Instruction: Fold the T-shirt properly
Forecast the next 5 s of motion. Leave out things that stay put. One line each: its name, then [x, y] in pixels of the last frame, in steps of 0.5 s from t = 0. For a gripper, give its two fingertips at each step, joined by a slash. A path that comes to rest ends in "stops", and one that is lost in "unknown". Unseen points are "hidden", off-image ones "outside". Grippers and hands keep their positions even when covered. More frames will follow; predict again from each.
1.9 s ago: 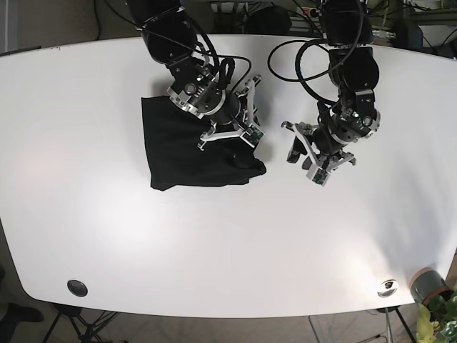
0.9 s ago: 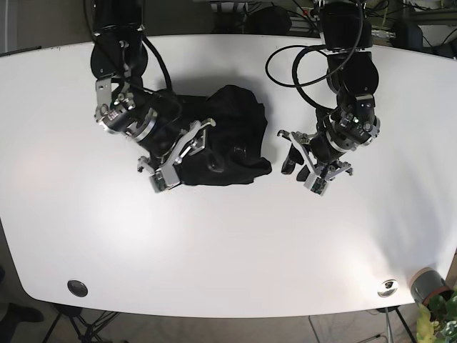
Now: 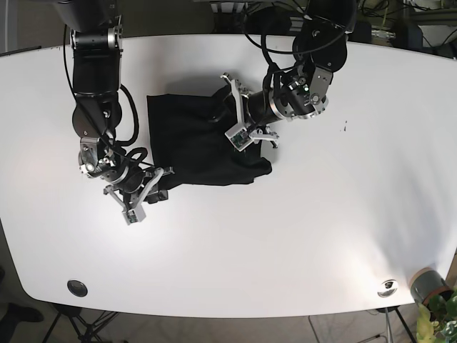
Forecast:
folded black T-shirt: [208, 139] [208, 139] [215, 148] [225, 152] [235, 153] [239, 153] [239, 153] [234, 155] [249, 161] [323, 162] [379, 152]
robot's left gripper: [222, 132]/[212, 121] [251, 128]/[242, 118] [264, 152]/[254, 143] [279, 179]/[269, 171] [283, 202]/[273, 193] [289, 217]/[262, 204] [259, 208]/[222, 196] [261, 171]/[227, 162] [272, 172]/[240, 160] [350, 173]/[319, 164] [436, 158]/[409, 147]
robot's right gripper: [163, 197]/[155, 199] [165, 182]/[157, 184] [163, 165]/[155, 168] [176, 136]/[168, 139] [194, 128]/[186, 132] [175, 144]/[166, 147] [158, 145]/[149, 147] [152, 148]/[143, 150] stops

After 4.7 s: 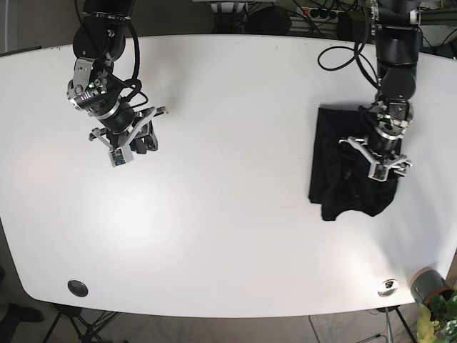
folded black T-shirt: [355, 161] [395, 146] [435, 130] [443, 127] stops
black T-shirt with colourful print: hidden hidden hidden hidden hidden [95, 211] [95, 211] [95, 211] [95, 211] [96, 210] [103, 204]
robot's left gripper: [382, 172]/[353, 161] outside/[436, 139] outside/[453, 172] [434, 198]/[403, 191] [355, 149]/[319, 140] [348, 96]/[312, 89] [345, 99]/[308, 93] [352, 109]/[316, 105] [355, 111]/[319, 110] [355, 118]/[319, 117] [357, 121]/[320, 119]
robot's right gripper: [153, 149]/[145, 151] [153, 153]/[144, 156] [153, 151]/[144, 154] [141, 161]/[131, 164] [123, 123]/[114, 125] [125, 83]/[116, 85] [124, 100]/[115, 102] [120, 149]/[111, 152] [117, 190]/[95, 192] [132, 198]/[111, 201] [134, 194]/[126, 194]

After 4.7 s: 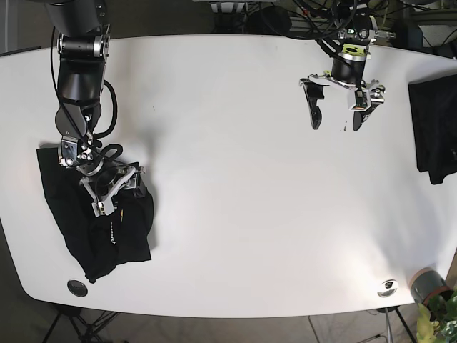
black T-shirt with colourful print: [97, 209] [107, 202] [126, 191] [182, 169] [239, 147] stops
robot's left gripper: [356, 122]/[319, 121] [355, 119]/[319, 116] [359, 132]/[323, 129] [381, 141]/[345, 142] [391, 142]/[355, 144] [390, 142]/[354, 144] [386, 136]/[351, 138] [382, 137]/[347, 138] [383, 136]/[348, 137] stops
robot's right gripper: [141, 195]/[121, 198] [131, 194]/[129, 194] [182, 180]/[179, 181] [250, 145]/[247, 147] [285, 117]/[282, 119] [292, 116]/[267, 142] [261, 145]/[232, 169] [266, 149]/[237, 175] [300, 145]/[275, 171] [301, 176]/[277, 201] [305, 161]/[283, 186]

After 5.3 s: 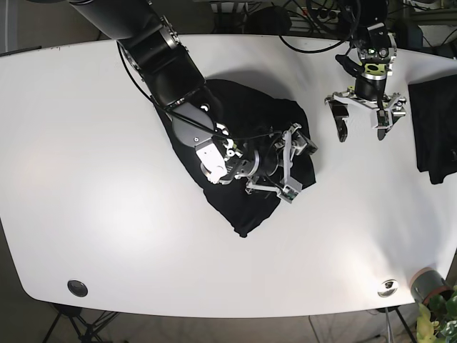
folded black T-shirt: [443, 127] [443, 127] [443, 127] [443, 127] [443, 127] [443, 127] [443, 127] [443, 128] [443, 128] [444, 136] [448, 171]
black T-shirt with colourful print: [238, 147] [238, 147] [238, 147] [239, 154] [235, 186] [201, 254] [195, 272] [193, 274] stops
robot's left gripper: [380, 132]/[345, 134] [379, 132]/[345, 133] [379, 132]/[345, 133] [379, 132]/[345, 133] [357, 147]/[320, 144] [326, 150]/[289, 142] [302, 162]/[264, 151] [312, 181]/[275, 176] [273, 174]/[238, 163] [245, 180]/[213, 170] [247, 192]/[224, 188]
robot's right gripper: [310, 150]/[289, 175] [311, 156]/[295, 173] [300, 162]/[293, 168] [296, 205]/[295, 206] [253, 284]/[252, 285] outside outside outside stops

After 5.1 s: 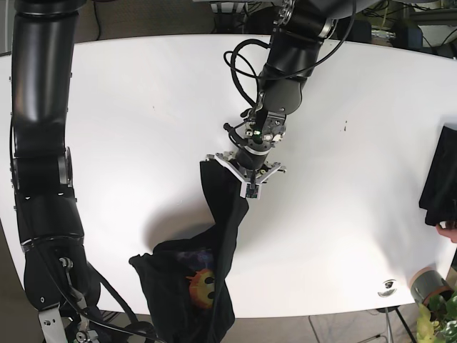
folded black T-shirt: [448, 179] [455, 220] hidden hidden hidden hidden hidden hidden hidden hidden hidden
black T-shirt with colourful print: [191, 273] [204, 268] [213, 269] [236, 293] [241, 306] [237, 290] [230, 253] [226, 220] [231, 192] [237, 165] [243, 137]
robot's left gripper: [243, 192]/[232, 190] [287, 204]/[286, 204] [339, 277]/[338, 277] outside outside [373, 333]/[372, 333] [330, 238]/[329, 238] [335, 168]/[335, 168] [353, 131]/[353, 130] [362, 71]/[362, 71] [371, 45]/[371, 45]
robot's right gripper: outside outside outside outside outside outside [104, 283]/[102, 283] [94, 196]/[93, 196] [94, 143]/[93, 143] [102, 96]/[100, 95] [107, 82]/[105, 82]

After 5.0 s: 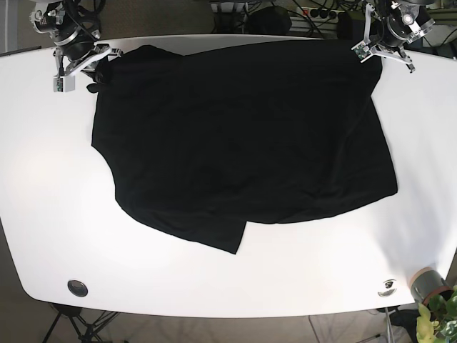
black T-shirt with colourful print: [243, 137] [243, 133] [244, 129] [243, 136] [250, 149] [238, 165] [221, 182] [223, 189] [233, 181] [243, 152] [244, 136]
robot's left gripper: [371, 45]/[371, 45] [366, 43]/[365, 43] [378, 43]/[377, 43] [371, 67]/[370, 67] [401, 86]/[401, 86] [389, 162]/[388, 162] [365, 216]/[365, 216] [370, 218]/[370, 217] [378, 142]/[377, 142] [380, 67]/[379, 67] [381, 44]/[381, 43]
robot's right gripper: [107, 82]/[105, 82] [112, 74]/[111, 74] [107, 73]/[105, 73] [107, 94]/[106, 94] [107, 109]/[106, 109] [102, 159]/[100, 159] [87, 210]/[85, 210] [77, 216]/[75, 216] [87, 160]/[85, 160] [95, 115]/[93, 115] [92, 82]/[91, 82]

